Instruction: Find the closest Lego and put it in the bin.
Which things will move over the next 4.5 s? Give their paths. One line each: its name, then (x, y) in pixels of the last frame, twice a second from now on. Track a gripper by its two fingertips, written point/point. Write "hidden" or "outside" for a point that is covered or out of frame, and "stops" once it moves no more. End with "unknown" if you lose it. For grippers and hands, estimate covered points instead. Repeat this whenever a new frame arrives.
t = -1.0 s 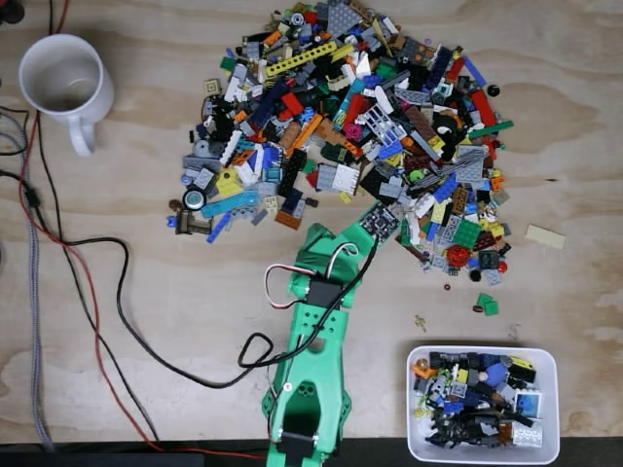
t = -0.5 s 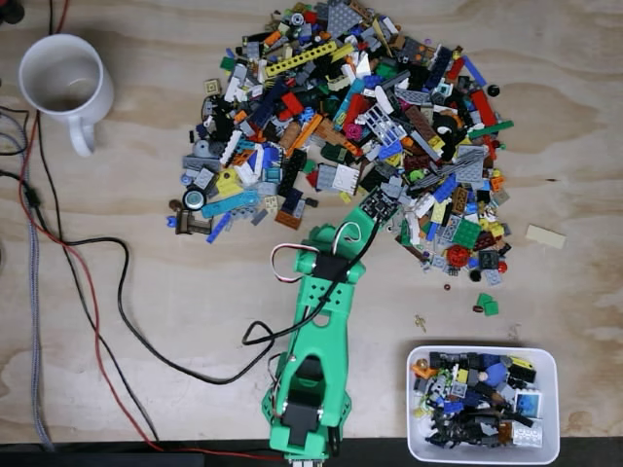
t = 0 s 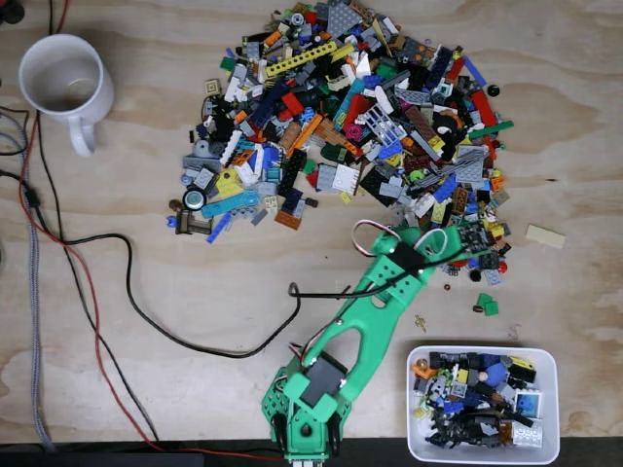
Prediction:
gripper: (403, 265)/(405, 284) (442, 292)/(438, 307) (443, 289)/(440, 301) (447, 292)/(444, 303) (438, 290)/(436, 299) (441, 292)/(439, 301) (441, 292)/(440, 297) (470, 285)/(468, 290) (491, 377)/(488, 383) (469, 318)/(470, 338)

